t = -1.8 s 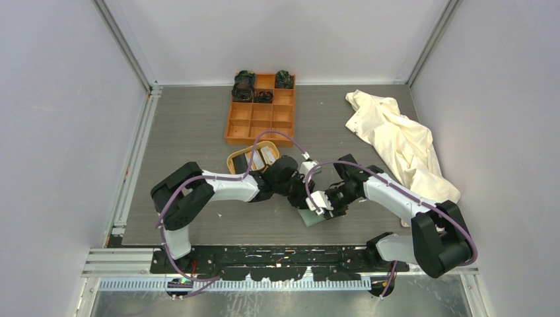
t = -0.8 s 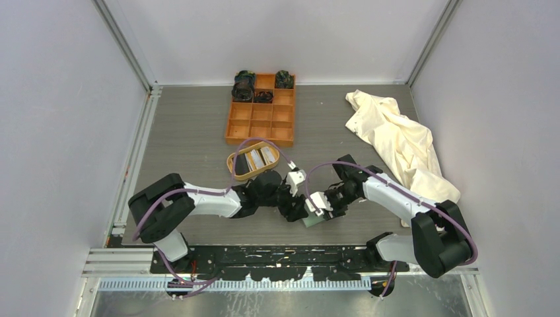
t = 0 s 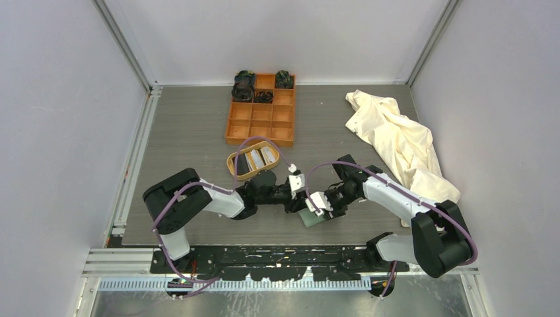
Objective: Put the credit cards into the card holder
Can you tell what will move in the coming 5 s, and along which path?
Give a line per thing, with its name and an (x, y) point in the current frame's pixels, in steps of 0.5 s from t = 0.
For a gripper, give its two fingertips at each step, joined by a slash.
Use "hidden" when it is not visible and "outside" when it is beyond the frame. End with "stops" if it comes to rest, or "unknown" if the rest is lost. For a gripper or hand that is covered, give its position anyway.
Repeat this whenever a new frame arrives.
robot's left gripper: (312, 197)/(313, 204) (311, 199)/(312, 203) (311, 200)/(312, 203) (311, 199)/(312, 201) (312, 203)/(312, 203) (313, 206)/(313, 206) (313, 208)/(313, 208) stops

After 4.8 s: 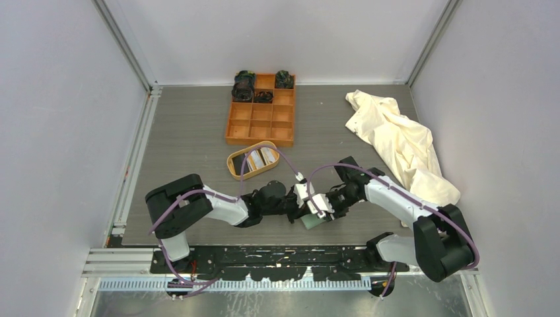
robot's left gripper: (314, 211)/(314, 212) (314, 212)/(314, 212) (316, 219)/(317, 219) stops

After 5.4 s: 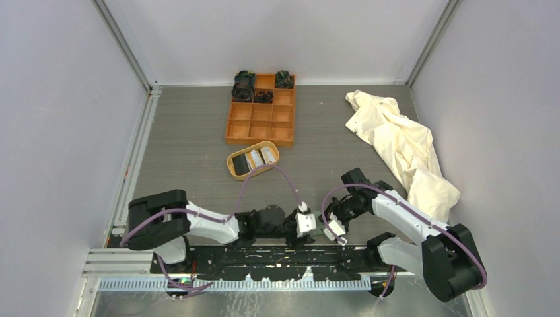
robot's left gripper: (312, 222)/(315, 238) (310, 219)/(312, 235) (311, 224)/(312, 234) (313, 221)/(315, 229) (313, 221)/(315, 226) (313, 220)/(315, 226) (305, 208)/(306, 210) (316, 213)/(317, 215) (318, 219)/(318, 220) stops

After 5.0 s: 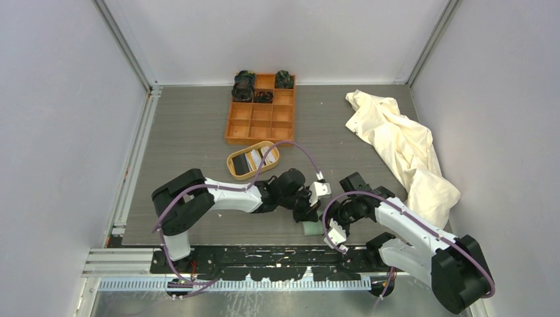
robot's left gripper: (318, 221)/(318, 221) (319, 221)/(319, 221) (319, 220)/(319, 221) (320, 221)/(320, 221) (320, 221)/(320, 221) (320, 221)/(320, 221) (320, 221)/(320, 221) (319, 220)/(319, 221) (307, 212)/(310, 220) (312, 231)/(311, 245) (313, 222)/(314, 234)
robot's right gripper: (322, 223)/(321, 222) (325, 223)/(321, 220) (329, 224)/(321, 218) (335, 236)/(331, 232) (328, 226)/(323, 219) (324, 221)/(321, 216) stops

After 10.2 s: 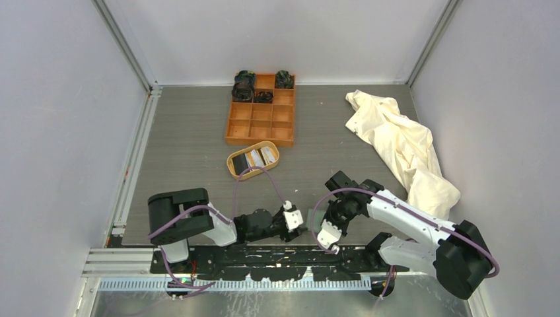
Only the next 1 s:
robot's left gripper: (303, 212)/(308, 227) (290, 203)/(299, 216) (262, 174)/(280, 188)
robot's right gripper: (326, 223)/(326, 223) (328, 225)/(317, 214) (331, 182)/(338, 155)

